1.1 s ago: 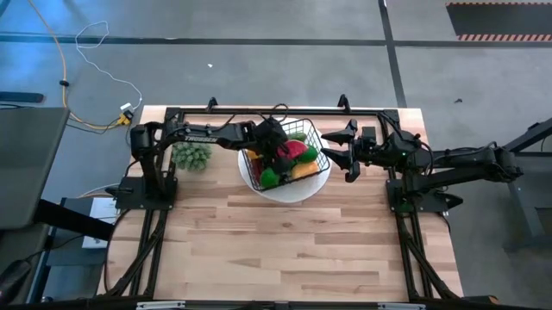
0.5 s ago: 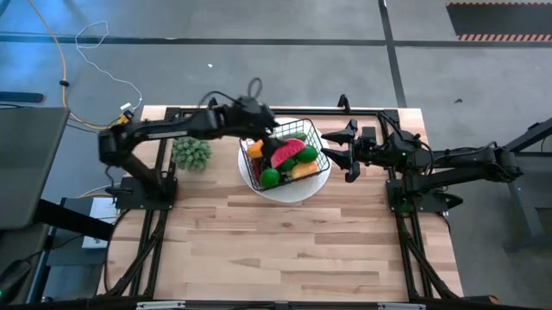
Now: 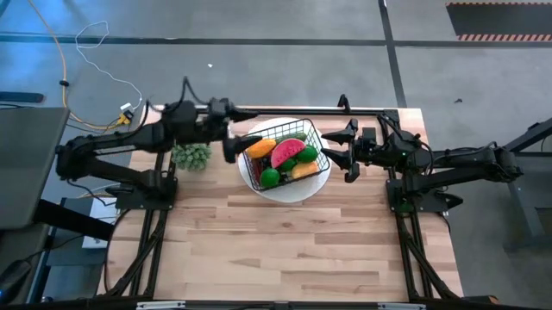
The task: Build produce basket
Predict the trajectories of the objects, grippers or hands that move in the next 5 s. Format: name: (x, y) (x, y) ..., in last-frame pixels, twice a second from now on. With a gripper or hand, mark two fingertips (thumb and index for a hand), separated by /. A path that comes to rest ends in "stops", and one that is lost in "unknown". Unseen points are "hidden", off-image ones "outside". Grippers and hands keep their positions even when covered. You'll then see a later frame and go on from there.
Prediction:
robot's left gripper: (260, 114)/(264, 136) (239, 131)/(240, 152) (236, 132)/(237, 155) (238, 141)/(236, 158) (230, 159)/(229, 159) (210, 166)/(210, 166) (209, 169)/(209, 169) (218, 175)/(218, 175) stops
robot's right gripper: (320, 148)/(321, 137) (321, 148)/(321, 137) (321, 148)/(321, 137) (320, 148)/(321, 137) (321, 148)/(321, 137) (319, 150)/(320, 138) (319, 150)/(319, 140) (318, 152)/(319, 142) (334, 152)/(334, 151) (357, 158)/(357, 158) (356, 164)/(356, 164)

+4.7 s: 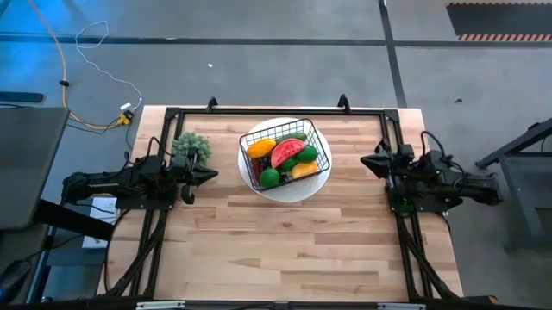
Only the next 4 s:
human hand: outside outside outside outside outside (3, 259)/(20, 257) (4, 270)/(21, 271) stops
robot's right gripper: (361, 159)/(361, 159) (351, 167)/(351, 167) (345, 175)/(345, 175) stops

